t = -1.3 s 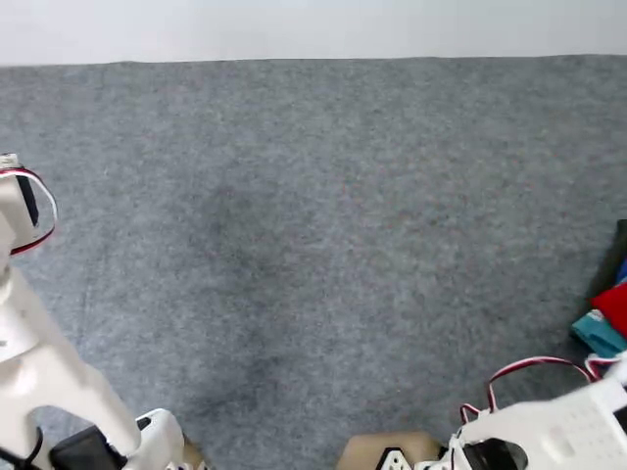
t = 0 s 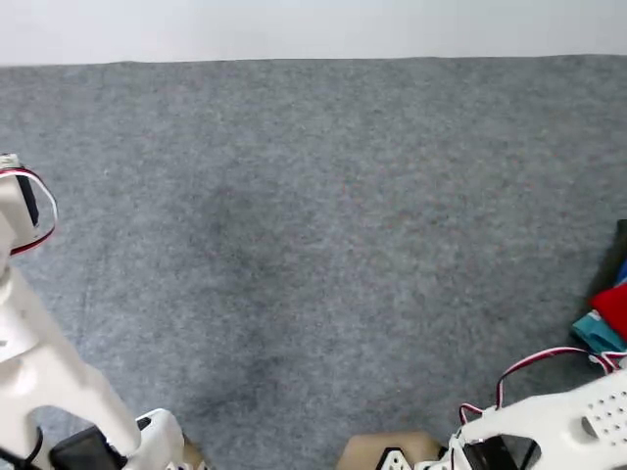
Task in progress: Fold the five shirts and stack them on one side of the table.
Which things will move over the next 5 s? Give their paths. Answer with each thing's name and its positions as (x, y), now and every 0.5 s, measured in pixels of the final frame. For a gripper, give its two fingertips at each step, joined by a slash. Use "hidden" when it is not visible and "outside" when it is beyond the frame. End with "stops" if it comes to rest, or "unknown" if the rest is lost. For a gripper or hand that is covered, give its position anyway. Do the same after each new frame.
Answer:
left gripper: outside outside outside outside outside outside outside (69, 258)/(57, 266) (94, 280)/(83, 288) (122, 285)/(111, 292) (166, 298)/(155, 305)
right gripper: outside outside outside outside outside outside outside outside (482, 221)/(494, 227) (437, 278)/(450, 283) (427, 299)/(439, 303)

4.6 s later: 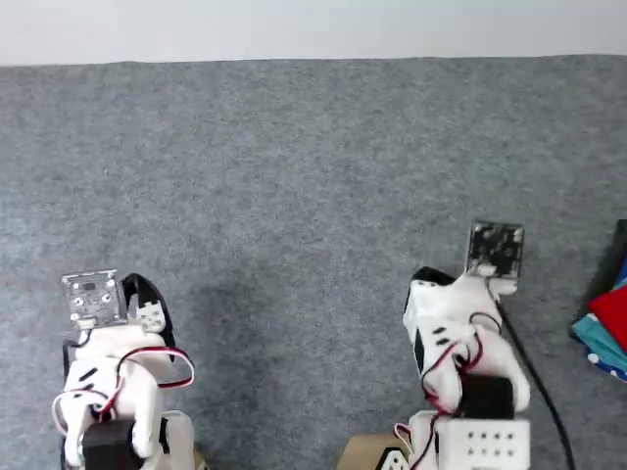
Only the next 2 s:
left gripper: (128, 286)/(118, 293) (175, 302)/(165, 307) (178, 319)/(168, 323) (179, 324)/(169, 328) (180, 328)/(170, 332)
right gripper: (433, 280)/(446, 284) (425, 304)/(437, 307) (423, 328)/(434, 331) (423, 339)/(434, 341) (423, 349)/(434, 351)

